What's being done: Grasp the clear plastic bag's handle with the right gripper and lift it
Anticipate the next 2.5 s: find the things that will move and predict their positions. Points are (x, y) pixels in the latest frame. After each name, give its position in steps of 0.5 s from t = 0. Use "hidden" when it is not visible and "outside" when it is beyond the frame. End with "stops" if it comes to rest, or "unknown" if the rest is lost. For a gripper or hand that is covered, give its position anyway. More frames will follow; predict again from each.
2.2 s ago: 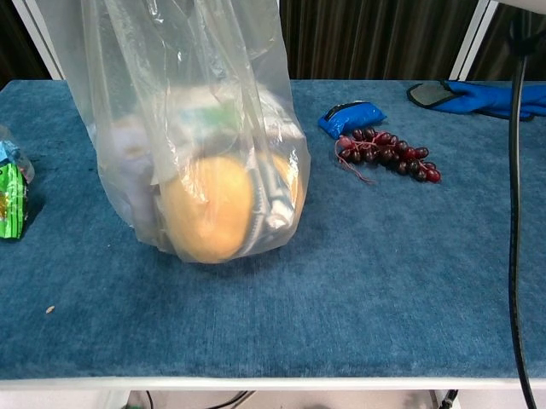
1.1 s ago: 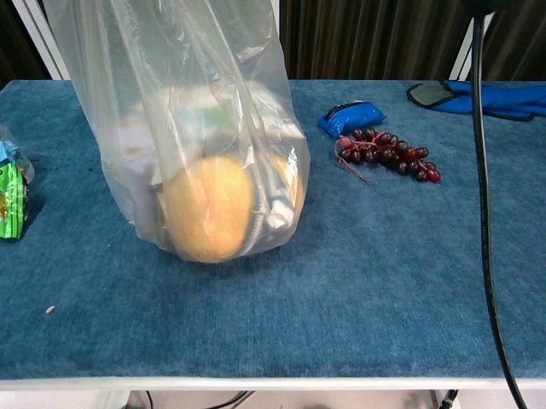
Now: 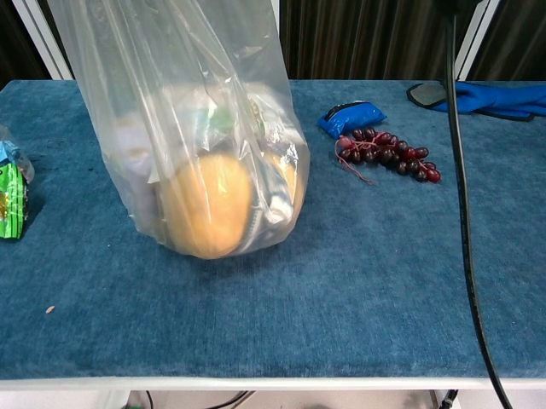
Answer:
clear plastic bag of groceries: (187, 122) (187, 123) (188, 125) (188, 125) (174, 109) (154, 87)

